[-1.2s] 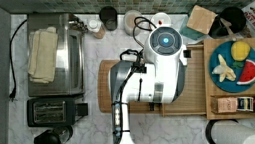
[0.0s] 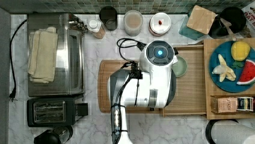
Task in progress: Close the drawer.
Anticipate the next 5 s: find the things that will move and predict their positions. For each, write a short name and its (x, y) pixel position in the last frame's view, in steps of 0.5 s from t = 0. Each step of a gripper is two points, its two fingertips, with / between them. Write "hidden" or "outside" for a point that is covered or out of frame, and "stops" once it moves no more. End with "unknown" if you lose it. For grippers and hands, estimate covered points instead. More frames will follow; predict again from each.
wooden drawer with black handle: (181, 80) (181, 80) (181, 80) (181, 80) (181, 80) (181, 80) (181, 80) (186, 80) (191, 80) (204, 80) (214, 79)
small green bowl: (177, 66) (177, 66) (177, 66) (177, 66) (177, 66) (177, 66) (177, 66) (181, 66) (186, 66) (199, 66) hidden
gripper: (147, 73)/(144, 72) (144, 74)/(141, 74) (135, 70)/(132, 70) (133, 79)/(130, 79) (138, 82)/(134, 83) (135, 82)/(132, 83) (139, 82)/(137, 82) (149, 82)/(146, 82) (157, 82)/(154, 83) (170, 82)/(167, 82) (184, 82)/(181, 82)

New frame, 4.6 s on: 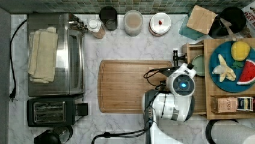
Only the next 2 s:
wooden drawer with black handle: (206, 80) (216, 79) (222, 79) stops
gripper: (173, 82)/(170, 82) (186, 82)/(183, 82) (190, 81)/(187, 81) stops

